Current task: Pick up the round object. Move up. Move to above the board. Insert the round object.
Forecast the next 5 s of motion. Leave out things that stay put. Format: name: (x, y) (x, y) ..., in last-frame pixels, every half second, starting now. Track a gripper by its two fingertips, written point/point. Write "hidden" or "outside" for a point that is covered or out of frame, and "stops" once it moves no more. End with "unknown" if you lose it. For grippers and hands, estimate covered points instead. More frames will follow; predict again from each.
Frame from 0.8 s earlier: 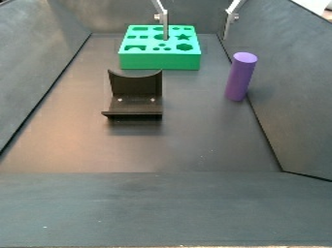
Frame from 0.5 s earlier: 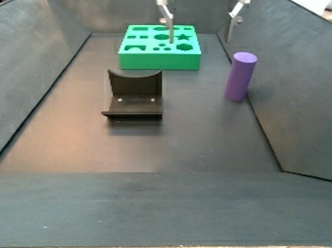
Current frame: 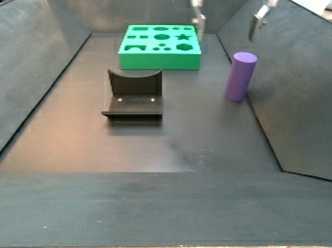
purple cylinder: (241, 77) (241, 77) (241, 77) (241, 77) (239, 76) (241, 70) (242, 65) (234, 50) (224, 32) (216, 13) (214, 0)
gripper: (202, 40)/(246, 40) (228, 55)/(267, 56) (228, 62)/(264, 64) (229, 68)/(251, 69) (231, 68)/(247, 68) (231, 67)/(247, 68) (233, 59)/(249, 60) (233, 44)/(250, 45) (216, 23)/(234, 25) (207, 1)/(226, 4) outside

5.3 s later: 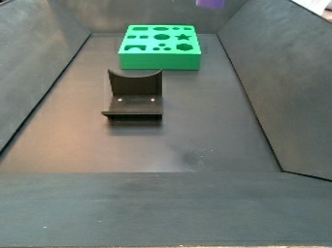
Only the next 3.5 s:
purple cylinder: (215, 0) hidden hidden hidden hidden (164, 0) (161, 2) (160, 12)
gripper: outside outside outside outside outside outside outside (153, 5)/(165, 6)

